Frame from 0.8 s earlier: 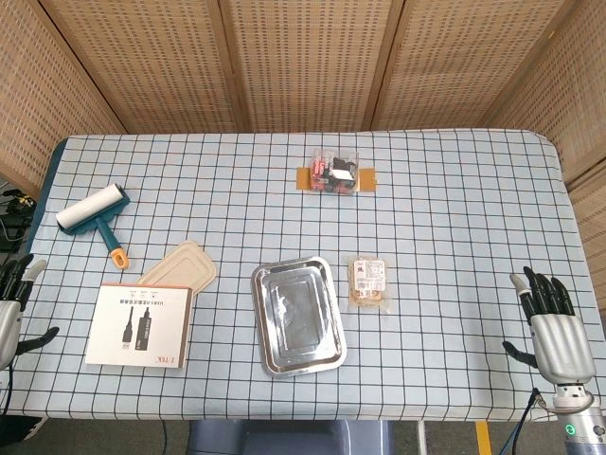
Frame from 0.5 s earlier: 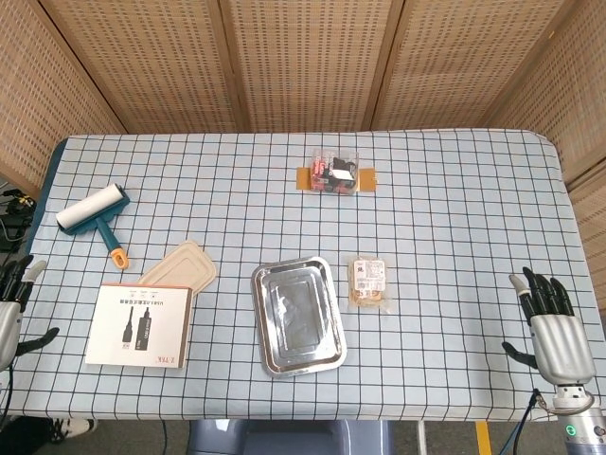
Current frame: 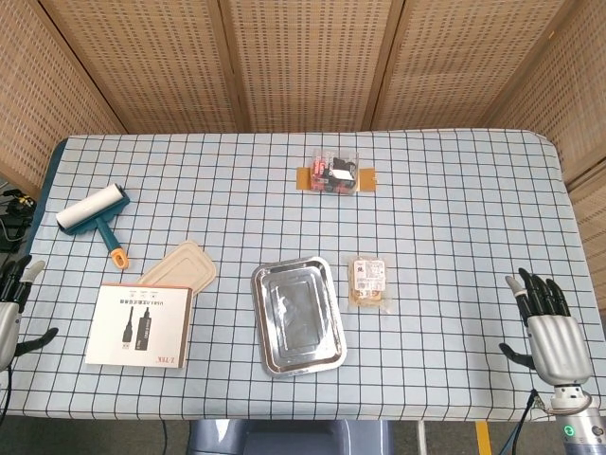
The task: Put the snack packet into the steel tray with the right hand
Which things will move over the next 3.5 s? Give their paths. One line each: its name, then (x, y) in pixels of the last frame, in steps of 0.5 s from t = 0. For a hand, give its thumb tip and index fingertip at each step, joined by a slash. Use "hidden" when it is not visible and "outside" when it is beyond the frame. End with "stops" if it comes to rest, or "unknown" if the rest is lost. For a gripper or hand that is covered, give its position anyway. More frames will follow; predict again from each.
snack packet: (368, 282) (368, 282) (368, 282) (368, 282) (368, 282) (360, 287) (317, 306) (304, 322)
right hand: (500, 345)/(508, 277) (473, 342)/(469, 275) (414, 324)/(399, 261) (383, 315)/(366, 255) (372, 309)/(362, 258) (363, 307)/(351, 260) (328, 323)/(309, 277) (315, 333)/(293, 284)

